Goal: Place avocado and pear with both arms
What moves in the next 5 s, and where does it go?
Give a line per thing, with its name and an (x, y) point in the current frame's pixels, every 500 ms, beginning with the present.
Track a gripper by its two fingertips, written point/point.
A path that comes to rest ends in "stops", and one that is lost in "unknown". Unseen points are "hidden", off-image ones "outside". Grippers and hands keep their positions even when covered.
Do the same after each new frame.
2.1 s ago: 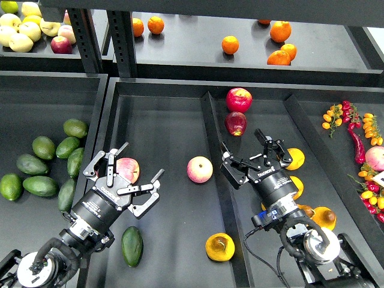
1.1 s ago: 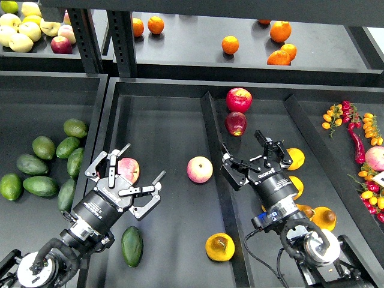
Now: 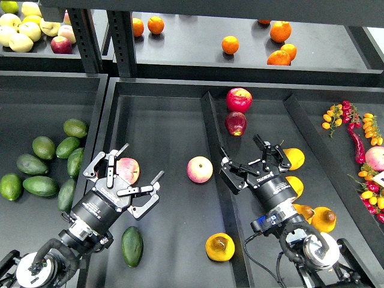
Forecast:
robot's left gripper: (136, 149)/(167, 175) (148, 150)/(176, 179) (173, 140)/(193, 179) (191, 181)/(190, 221) (177, 199)/(158, 230) (148, 235)/(116, 250) (150, 233)/(117, 240) (152, 232)/(119, 234) (142, 234)/(109, 235) (148, 239)/(116, 241) (145, 244)/(112, 246)
robot's right gripper: (254, 143)/(223, 153) (255, 142)/(224, 152) (268, 136)/(237, 143) (276, 134)/(245, 140) (274, 121)/(242, 128) (270, 118)/(239, 125) (270, 116)/(239, 124) (275, 113)/(243, 120) stops

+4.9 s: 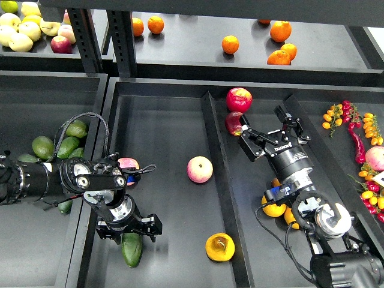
dark green avocado: (132, 246) (132, 246) (132, 246) (135, 249) (136, 246) (136, 242) (135, 240) (134, 240) (134, 239) (146, 230) (154, 183)
robot's left gripper: (146, 242)/(113, 244) (145, 248)/(112, 250) (143, 251)/(111, 254) (145, 254)/(122, 256) (140, 252)/(129, 253) (148, 246)/(118, 249) (139, 231)/(108, 235) (139, 231)/(111, 237) (134, 234)/(121, 237) (145, 227)/(135, 230) (151, 172)/(140, 177)
robot's right gripper: (275, 114)/(243, 121) (274, 115)/(242, 122) (274, 117)/(243, 124) (274, 120)/(243, 127) (274, 122)/(243, 129) (274, 123)/(242, 130) (272, 124)/(241, 131) (271, 124)/(240, 132) (271, 126)/(240, 133) (272, 125)/(240, 133) (284, 104)/(251, 110)

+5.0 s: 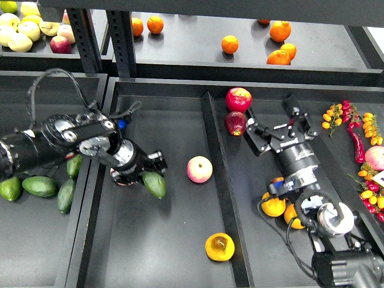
dark green avocado: (154, 183) (93, 162) (63, 181) (61, 186) (60, 191) (55, 195) (41, 209) (41, 209) hidden (41, 209) (41, 209)
robot's left gripper: (151, 172)/(140, 176) (83, 141)/(72, 148) (64, 171)/(52, 179) (66, 182)/(47, 192) (70, 180)/(41, 195) (65, 166)/(35, 183) (56, 122)/(34, 146) (105, 104)/(103, 139) (141, 96)/(164, 131) (121, 134)/(150, 160) (103, 145)/(134, 170)
robot's right gripper: (284, 104)/(251, 110) (290, 93)/(257, 99) (288, 95)/(255, 101) (287, 97)/(254, 103) (283, 101)/(251, 107) (283, 103)/(250, 109) (280, 106)/(248, 113) (272, 115)/(240, 123) (262, 121)/(231, 130) (251, 137)/(222, 152) (244, 141)/(223, 169)

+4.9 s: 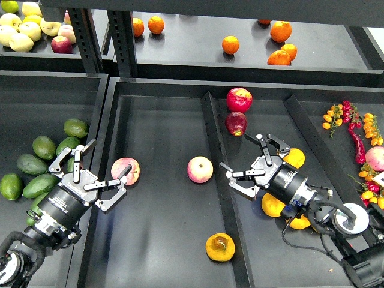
yellow pear: (220, 247) (220, 247) (220, 247) (220, 247) (220, 247) (220, 247) (220, 247) (221, 248) (222, 225) (223, 196) (269, 217)
robot's left gripper: (103, 142)/(134, 167) (99, 146)/(131, 170) (96, 146)/(128, 170) (96, 148)/(127, 172) (95, 152)/(126, 175) stops
robot's right gripper: (250, 138)/(225, 162) (242, 166)/(230, 199) (230, 203)/(227, 238) (225, 218)/(224, 253) (217, 224)/(217, 253) (215, 227)/(214, 251) (218, 232)/(218, 249) (216, 240)/(216, 249) (217, 238)/(217, 243) (214, 199)/(213, 206) (268, 202)/(266, 208)

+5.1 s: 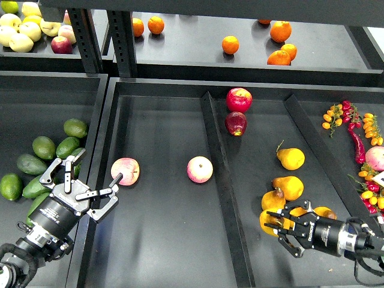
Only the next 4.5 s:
yellow pear: (275, 221) (290, 247) (291, 252) stops
robot's left gripper: (93, 154)/(125, 177) (93, 154)/(124, 177) (92, 153)/(124, 177) (91, 153)/(123, 177) (91, 153)/(123, 177) (93, 154)/(124, 178) (93, 155)/(125, 178) (109, 144)/(140, 170) (150, 125)/(176, 157) (146, 134)/(172, 165)
robot's right gripper: (271, 207)/(269, 213) (289, 237)/(287, 244) (289, 239)/(286, 257) (293, 224)/(287, 254) (292, 173)/(277, 204) (253, 135)/(228, 159) (235, 163)/(210, 184) (234, 152)/(207, 173) (236, 134)/(207, 154) (247, 126)/(217, 143)

